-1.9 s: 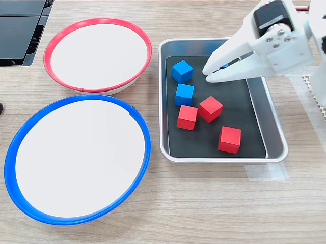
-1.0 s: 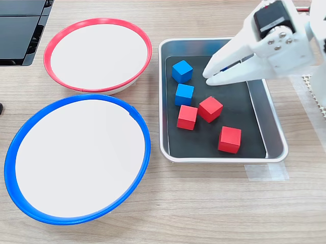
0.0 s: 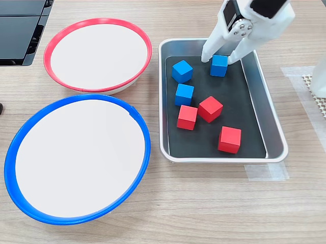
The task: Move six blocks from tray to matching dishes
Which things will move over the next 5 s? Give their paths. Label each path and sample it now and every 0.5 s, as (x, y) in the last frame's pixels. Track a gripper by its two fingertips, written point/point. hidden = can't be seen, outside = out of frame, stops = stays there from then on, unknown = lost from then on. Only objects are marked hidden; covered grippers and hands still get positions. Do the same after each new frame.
blue block: (219, 66) (178, 55) (87, 156) (75, 173) stops
blue block: (182, 72) (182, 72) hidden (182, 72) (182, 72) (182, 72) (182, 72) (183, 72) (183, 72) (189, 70) (148, 96)
red block: (230, 140) (230, 140) (230, 140) (230, 140) (230, 136) (212, 122) (125, 65) (102, 57) (95, 63) (93, 65) (93, 65)
gripper: (221, 66)/(209, 65) (174, 64)/(173, 64) (95, 141)/(77, 144) (213, 102)/(212, 102) (242, 123)/(220, 124) (223, 113)/(222, 113) (120, 50)/(118, 49) (166, 44)/(165, 44) (190, 66)/(176, 70) (193, 75)/(189, 77) (168, 90)/(167, 91)

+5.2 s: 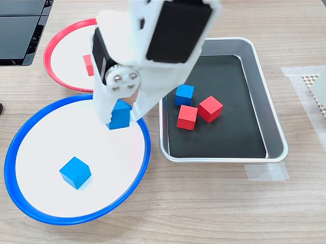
blue block: (75, 173) (67, 178) stops
blue block: (118, 114) (68, 149) stops
blue block: (184, 95) (184, 95) (184, 95) (178, 91) (162, 81) (93, 166) (94, 163) stops
red block: (210, 109) (210, 109) (210, 109) (210, 109) (210, 109) (210, 109) (210, 109) (211, 109) (215, 100) (200, 73) (147, 72)
gripper: (130, 122)/(124, 123) (178, 94)/(176, 93) (212, 86)/(194, 84) (198, 99)/(190, 98) (170, 85)/(169, 85) (121, 132)/(90, 130) (236, 89)/(230, 91) (229, 102)/(217, 112) (228, 103)/(221, 110) (192, 67)/(191, 67) (124, 54)/(108, 50)

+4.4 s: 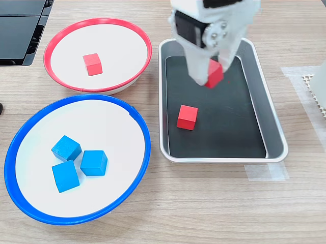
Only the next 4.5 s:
red block: (211, 74) (157, 72) (104, 71) stops
red block: (187, 117) (187, 117) (187, 117) (187, 117) (193, 117) (128, 130) (103, 38) (103, 49) (102, 53) (102, 53)
gripper: (220, 74)/(220, 75) (112, 52)/(88, 44) (200, 85)/(196, 85) (195, 110)/(179, 109) (200, 120)/(195, 120) (143, 131)/(142, 131) (108, 49)/(101, 45) (143, 13)/(143, 13) (192, 69)/(192, 69) (196, 73)/(196, 73)

